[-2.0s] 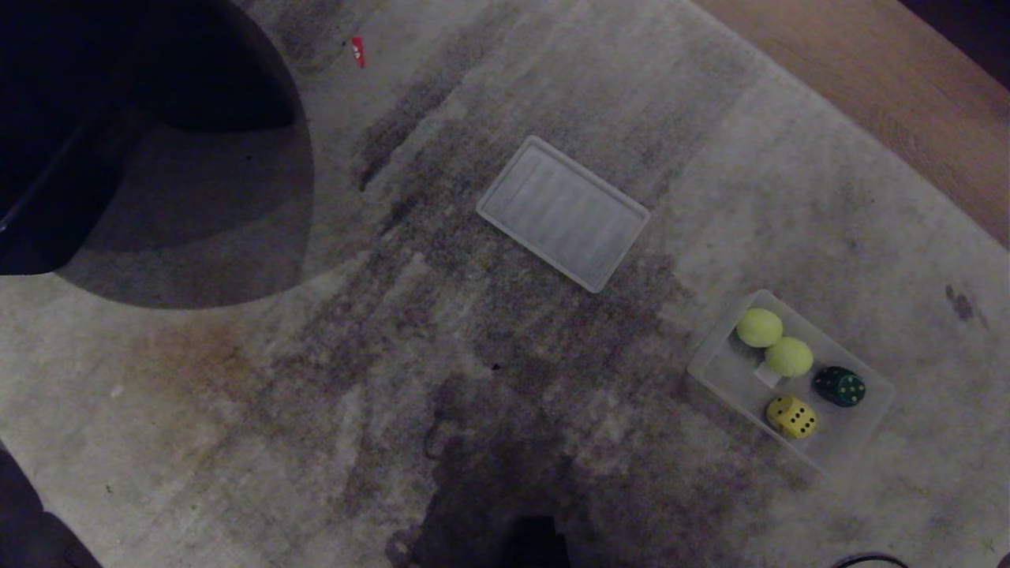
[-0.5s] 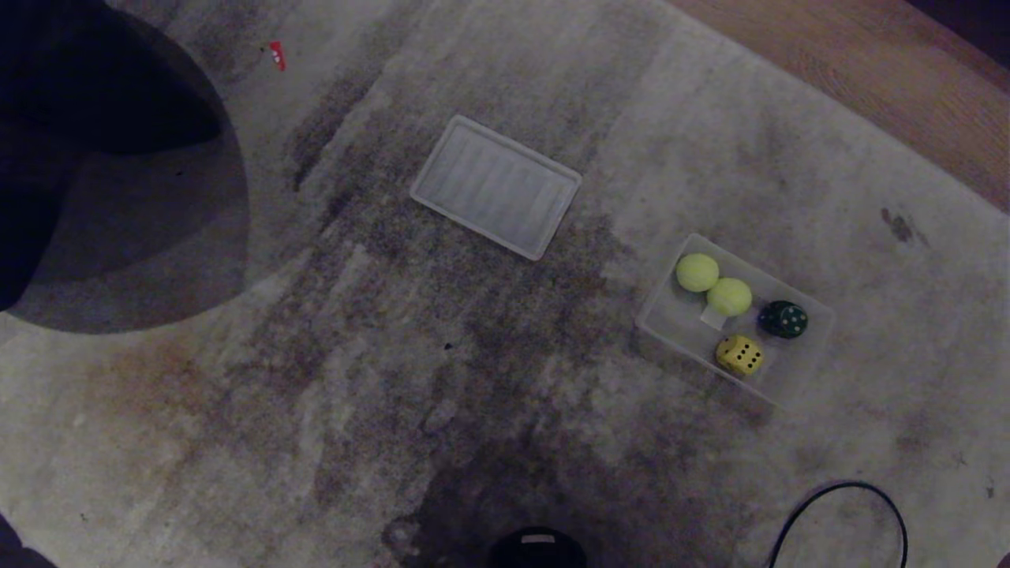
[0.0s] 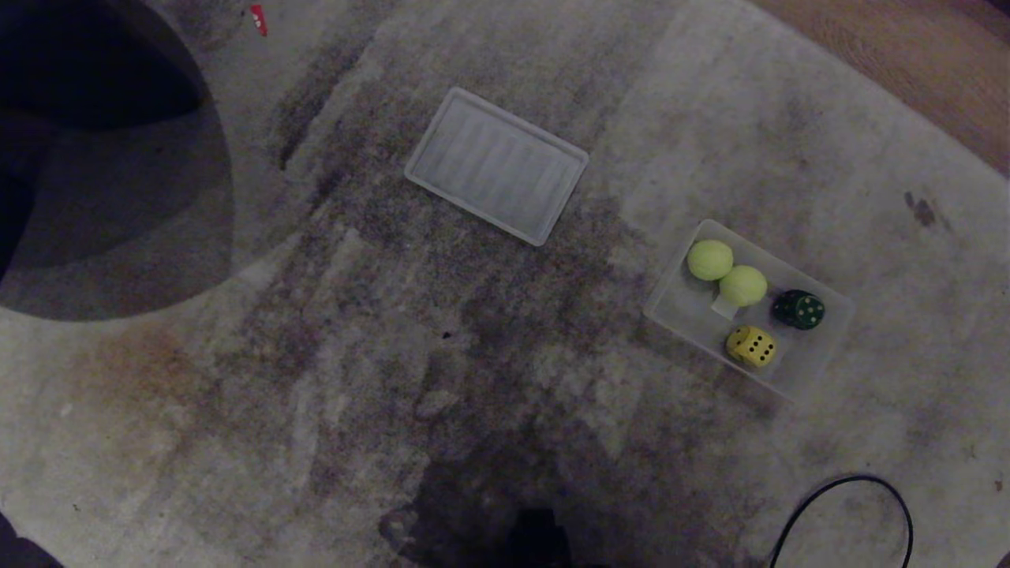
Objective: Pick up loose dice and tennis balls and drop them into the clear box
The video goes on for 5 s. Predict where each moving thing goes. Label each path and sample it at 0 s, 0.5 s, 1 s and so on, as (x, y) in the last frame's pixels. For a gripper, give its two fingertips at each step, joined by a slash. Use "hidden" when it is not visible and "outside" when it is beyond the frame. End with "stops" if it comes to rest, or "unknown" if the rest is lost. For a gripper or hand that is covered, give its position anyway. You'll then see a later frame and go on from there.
brown die: hidden hidden hidden hidden (994, 454) (897, 402) (808, 350) (785, 330) (762, 310) (753, 301) (753, 301)
yellow die: (751, 347) (772, 332) (783, 324) stops
robot's right gripper: outside outside outside outside outside (872, 406)/(911, 409) (768, 331)/(799, 338) (750, 319)/(797, 334) (804, 346)/(839, 355) (981, 497)/(983, 498) outside

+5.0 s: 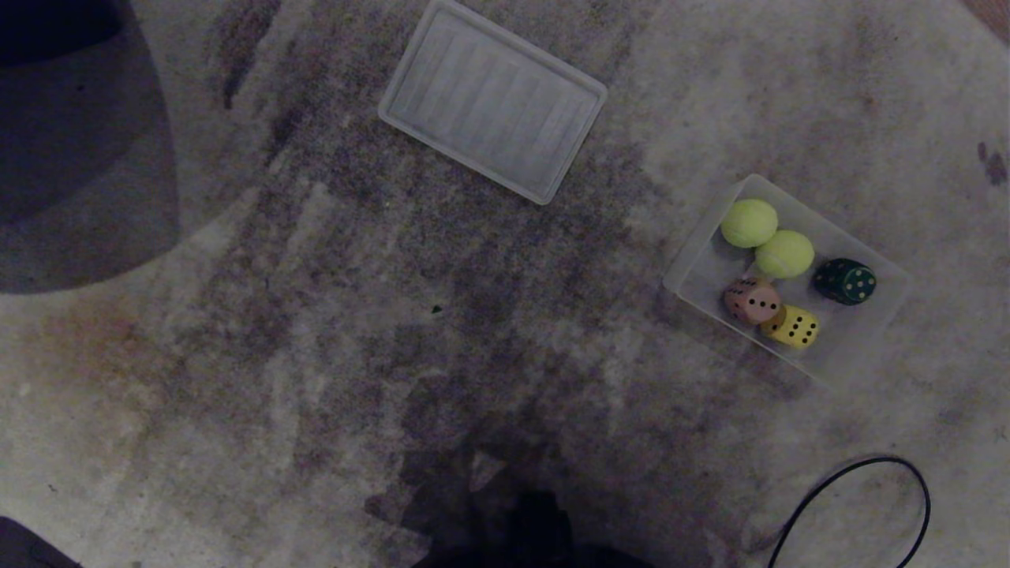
brown die: (753, 301) (753, 301) (753, 301) (752, 302) (734, 317) (717, 332) (703, 348) (692, 365) (682, 383) (675, 404) (671, 423)
yellow die: (791, 325) (791, 325) (791, 325) (789, 326) (771, 340) (753, 353) (737, 368) (724, 384) (713, 401) (707, 419) (701, 440)
red die: hidden hidden hidden hidden hidden hidden hidden hidden (28, 175) (87, 202) (133, 229)

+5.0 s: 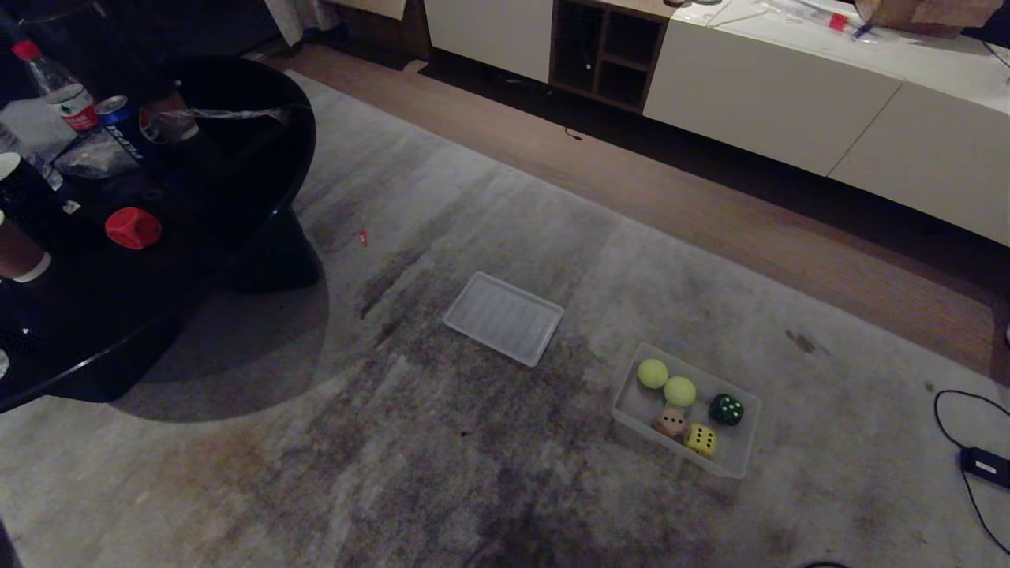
brown die: (671, 423) (667, 444) (664, 465) (661, 486) (661, 506) (661, 508) (661, 508) (686, 520) hidden hidden hidden
yellow die: (701, 440) (697, 461) (694, 482) (691, 503) (691, 522) (691, 525) (691, 525) (716, 539) hidden hidden hidden
red die: (133, 229) (164, 252) (196, 276) (221, 298) (238, 319) (240, 320) (240, 320) (278, 308) (367, 285) (482, 268) (592, 266)

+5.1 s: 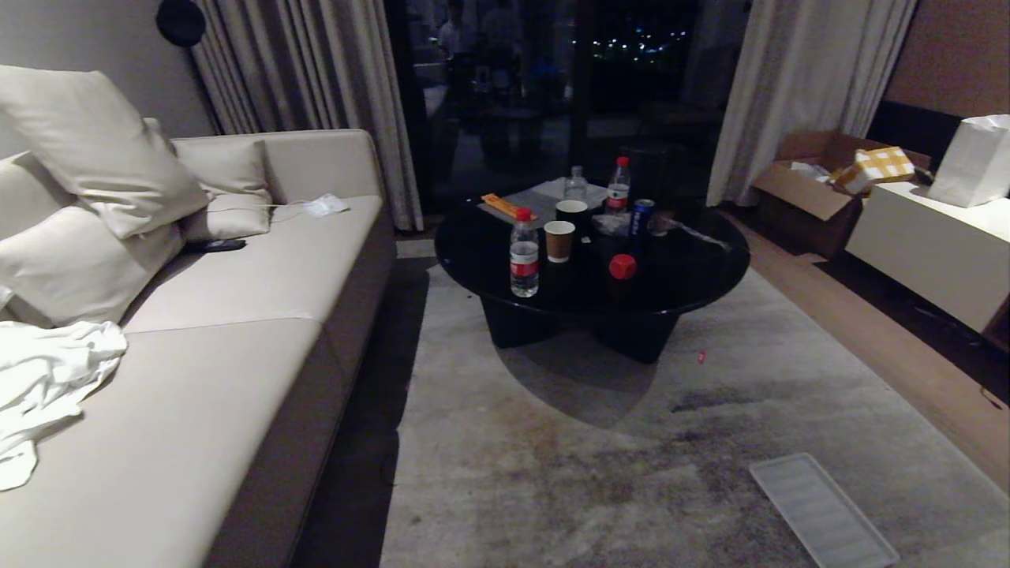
red die: (622, 267) (669, 272) (674, 282) (694, 309) (715, 338) (740, 372) (772, 415) (811, 475) (832, 506) (748, 469) (723, 456)

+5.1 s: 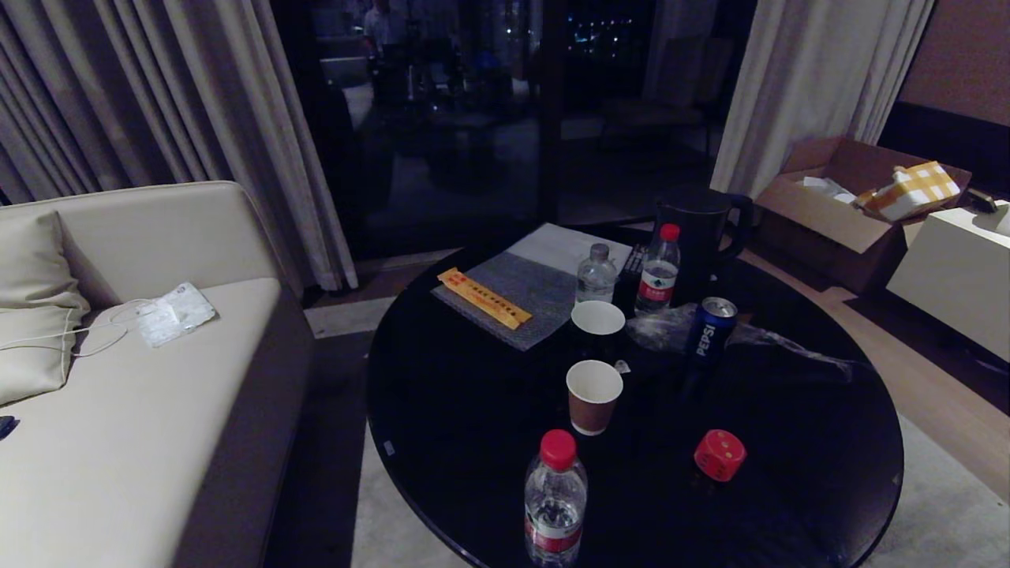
robot's right gripper: outside outside outside outside (929, 470)/(931, 469) (820, 452)/(848, 441) (758, 440)/(803, 413) (730, 458)/(777, 424) (721, 478)/(765, 439) (706, 463)/(750, 425) (711, 456)/(737, 434)

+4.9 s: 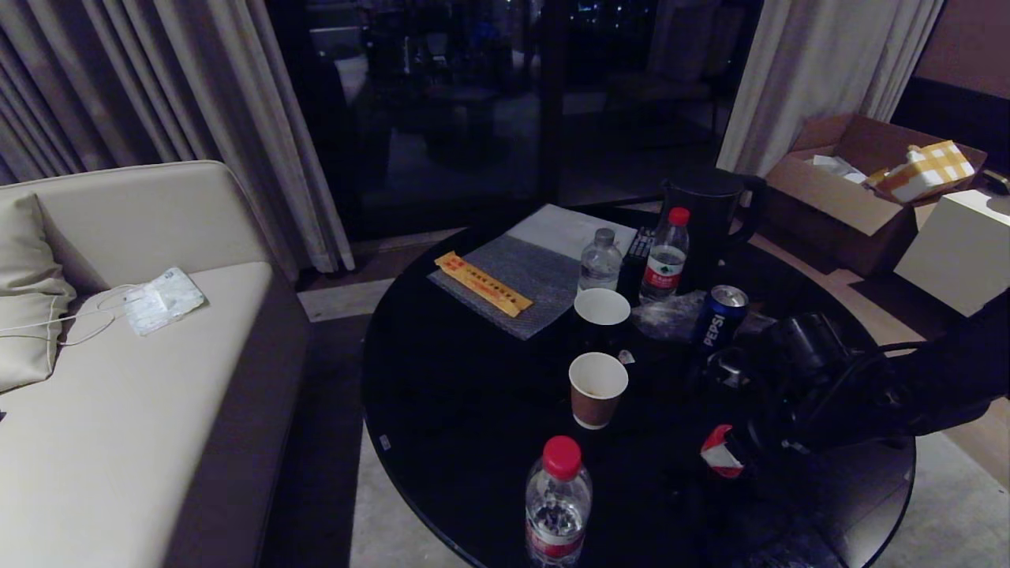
red die: (728, 451) (742, 442) (836, 458) (918, 484) hidden hidden hidden hidden hidden hidden hidden
robot's right gripper: (709, 460)/(741, 432) (721, 451)/(744, 433) (793, 437)/(828, 425) (931, 509)/(981, 504) outside outside stops

